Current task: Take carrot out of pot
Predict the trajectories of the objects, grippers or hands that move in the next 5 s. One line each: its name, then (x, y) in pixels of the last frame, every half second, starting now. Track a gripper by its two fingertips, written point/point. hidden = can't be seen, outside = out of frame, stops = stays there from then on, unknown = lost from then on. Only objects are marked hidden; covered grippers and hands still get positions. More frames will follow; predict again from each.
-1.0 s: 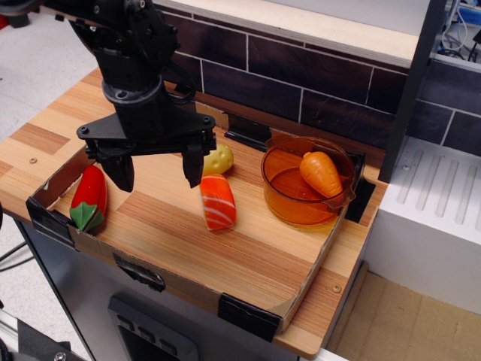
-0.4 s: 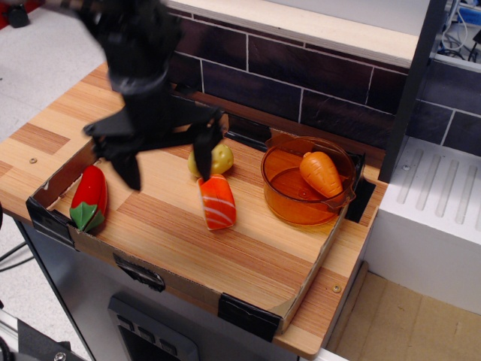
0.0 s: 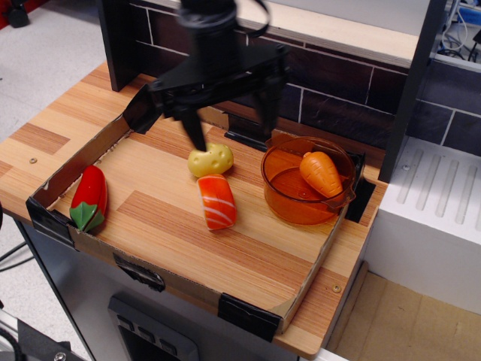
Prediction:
orange toy carrot: (322, 174) (322, 174) (322, 174) (317, 176) (312, 178) (310, 167) (307, 150) (289, 177) (262, 232) (259, 256) (260, 261)
black robot gripper: (201, 150)/(269, 133) (269, 163)/(329, 143) (289, 180)/(340, 159) (286, 191)/(337, 173) (287, 198)/(334, 184) (292, 187)/(330, 175) (291, 174)/(328, 157) (271, 203)/(313, 186) (243, 256)/(288, 243) (238, 279)/(288, 267) (232, 285)/(304, 264)

